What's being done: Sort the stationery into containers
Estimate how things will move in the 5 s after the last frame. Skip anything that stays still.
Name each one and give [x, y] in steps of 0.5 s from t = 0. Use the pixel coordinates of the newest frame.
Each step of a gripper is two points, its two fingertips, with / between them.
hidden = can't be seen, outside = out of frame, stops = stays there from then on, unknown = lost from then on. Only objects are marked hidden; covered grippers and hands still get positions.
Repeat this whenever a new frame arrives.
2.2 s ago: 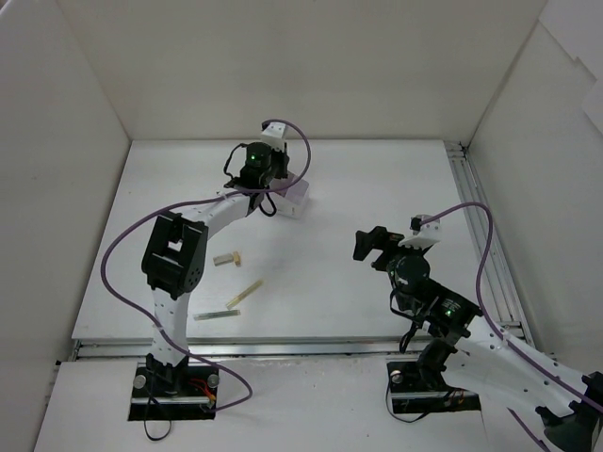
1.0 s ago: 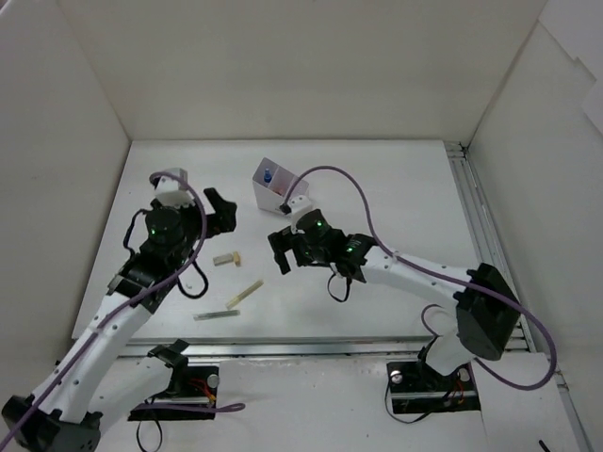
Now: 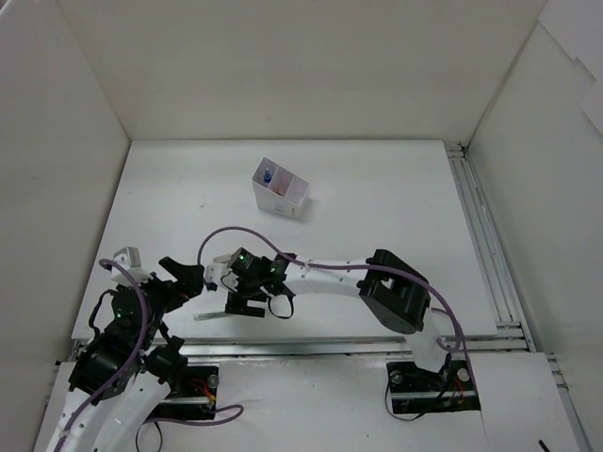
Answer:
yellow highlighter: hidden hidden [244, 292] [258, 290] [286, 241] [277, 237] [272, 231] [274, 229] [273, 231] hidden [264, 235]
robot's left gripper: [173, 281]/[201, 266] [173, 280]/[202, 266] [173, 281]/[202, 266] [173, 281]/[202, 266] [200, 270]/[229, 263] [251, 262]/[278, 268] [253, 251]/[277, 256] [266, 248]/[283, 252] [276, 249]/[278, 249] [272, 247]/[274, 248] [265, 246]/[267, 246]
robot's right gripper: [250, 309]/[253, 277] [246, 305]/[246, 279] [245, 292]/[245, 286] [267, 299]/[268, 298] [283, 243]/[284, 242] [275, 243]/[276, 244] [271, 236]/[272, 237] [272, 235]/[273, 235] [271, 236]/[272, 236] [270, 234]/[271, 235] [277, 222]/[285, 231]

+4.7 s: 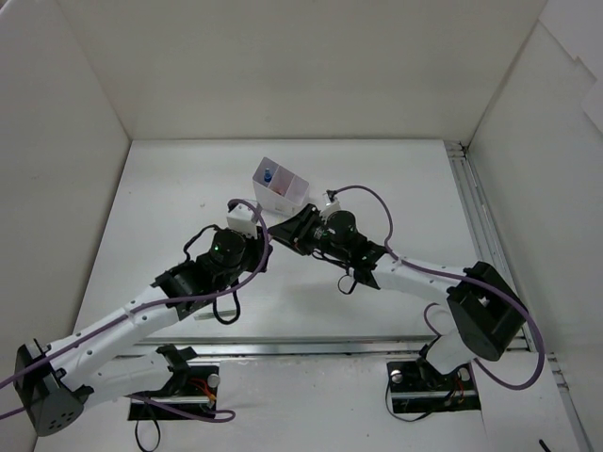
yellow highlighter: hidden [264, 235] [265, 197] hidden hidden hidden [282, 192] stops
grey-green pen: [217, 315] [217, 315] [217, 315] [217, 315] [217, 315] [217, 315] [217, 315] [217, 315] hidden hidden [245, 285]
robot's left gripper: [270, 246]/[271, 246] [265, 241]/[267, 242] [267, 200]/[269, 200] [276, 192]/[278, 193] [275, 187]/[277, 187] [264, 188]/[286, 194] [226, 206]/[262, 212] [147, 274]/[182, 252] [140, 285]/[171, 259] [140, 286]/[171, 260] [150, 280]/[182, 257]
robot's right gripper: [269, 231]/[273, 236] [297, 214]/[307, 226] [367, 210]/[387, 225] [375, 223]/[400, 238] [378, 225]/[405, 240] [379, 228]/[406, 243] [324, 243]/[355, 237] [222, 309]/[232, 278] [203, 325]/[207, 294] [205, 309]/[206, 305] [238, 272]/[240, 271]

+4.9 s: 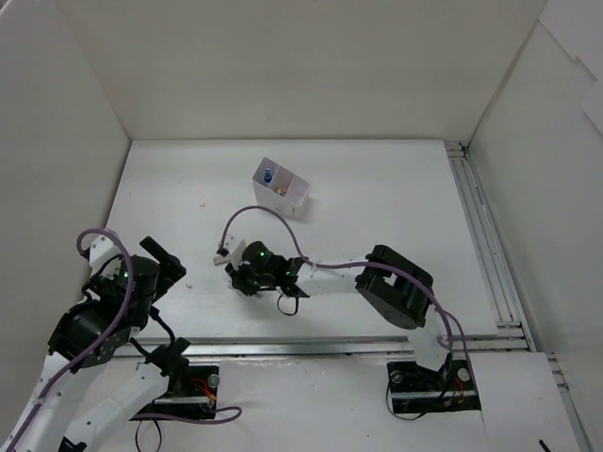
grey-green pen: [245, 285] hidden hidden hidden [266, 236] [271, 232] [281, 226] [291, 223] [293, 226] [294, 226] [279, 197]
robot's left gripper: [145, 284]/[177, 259] [205, 257]/[241, 254] [249, 245]/[284, 261] [260, 242]/[288, 261] [266, 244]/[286, 259] [259, 244]/[285, 259] [242, 243]/[275, 260] [257, 241]/[286, 254] [283, 243]/[303, 255] [296, 237]/[301, 240] [288, 229]/[289, 230]
robot's right gripper: [233, 286]/[234, 284] [272, 230]/[273, 231] [270, 234]/[270, 236] [265, 234]/[265, 236] [260, 231]/[260, 233] [259, 227]/[259, 229] [267, 217]/[269, 217] [285, 213]/[287, 212] [290, 214]/[292, 214] [294, 214]/[295, 214] [304, 210]/[323, 216]

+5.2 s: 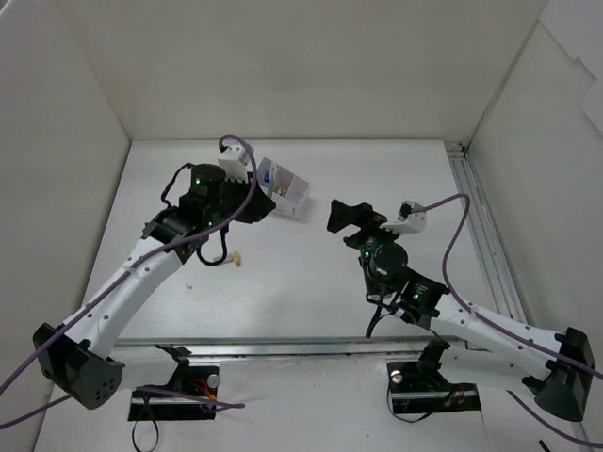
grey-green pen: [271, 183] [264, 194] [274, 203] [297, 218] [318, 225] [318, 225] [311, 234] [299, 244] [286, 234] [278, 230] [277, 194]
robot's left gripper: [273, 204]/[274, 204] [263, 203]/[265, 203] [277, 201]/[278, 201] [277, 199]/[279, 199] [267, 219]/[276, 221] [242, 206]/[271, 215] [234, 209]/[264, 216] [227, 216]/[258, 221] [253, 218]/[280, 217] [278, 213]/[279, 213] [274, 173]/[276, 174]
robot's right gripper: [334, 201]/[361, 214] [363, 203]/[394, 219] [370, 204]/[402, 220] [375, 202]/[407, 220] [332, 196]/[365, 190] [315, 232]/[336, 220] [308, 239]/[317, 232] [308, 263]/[309, 262] [279, 240]/[280, 239] [279, 235]/[280, 234] [313, 215]/[349, 212]

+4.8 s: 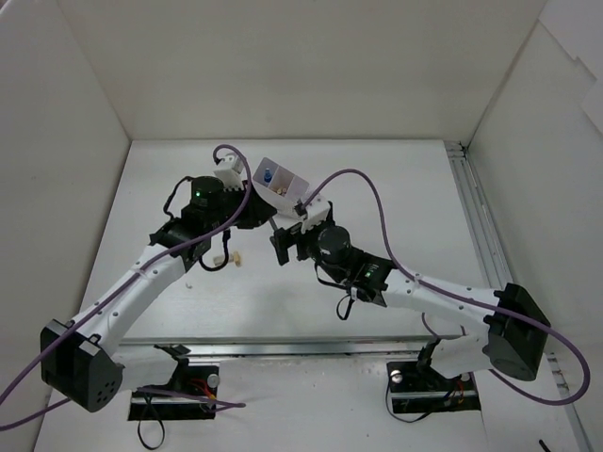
grey-green pen: [271, 220] [283, 171] [284, 176] [284, 188] [284, 190] [284, 190] [284, 190] [284, 190] [284, 190] hidden [284, 190]
robot's left gripper: [274, 208]/[275, 208] [283, 152]/[285, 152] [290, 150]/[291, 150] [275, 157]/[299, 163] [228, 171]/[263, 172] [170, 271]/[201, 252] [153, 289]/[180, 263] [167, 282]/[196, 260] [186, 266]/[215, 249] [197, 265]/[225, 250] [197, 252]/[227, 241]
robot's right gripper: [272, 237]/[302, 220] [342, 214]/[378, 217] [367, 219]/[403, 225] [364, 226]/[400, 229] [301, 249]/[327, 227] [230, 267]/[249, 243] [230, 263]/[250, 251] [246, 251]/[247, 251] [299, 183]/[301, 182] [288, 197]/[301, 195] [290, 197]/[321, 191]

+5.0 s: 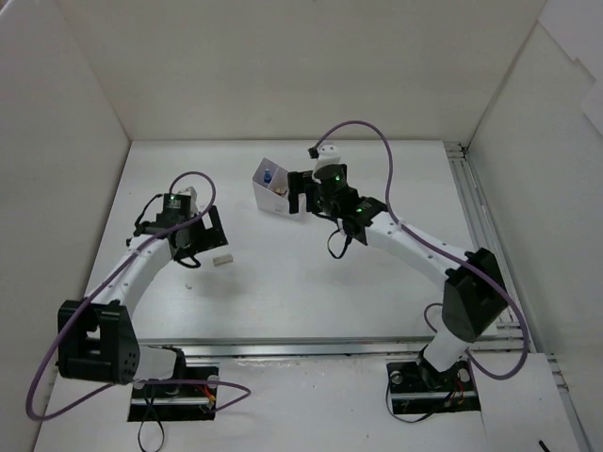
white eraser: [223, 259] [223, 259] [224, 260] [235, 263] hidden hidden hidden hidden [296, 197] stops
robot's left gripper: [197, 252]/[227, 241] [212, 253]/[241, 253] [219, 256]/[248, 258] [239, 265]/[244, 265] [256, 250]/[258, 251] [296, 169]/[299, 170] [301, 176]/[303, 178] [300, 179]/[303, 180] [293, 182]/[311, 188] [267, 176]/[301, 188] [184, 259]/[220, 249]
robot's right gripper: [290, 197]/[321, 191] [316, 213]/[348, 208] [322, 213]/[355, 209] [327, 218]/[360, 214] [334, 221]/[367, 218] [361, 231]/[396, 232] [378, 240]/[414, 243] [388, 241]/[424, 246] [389, 242]/[425, 247] stops

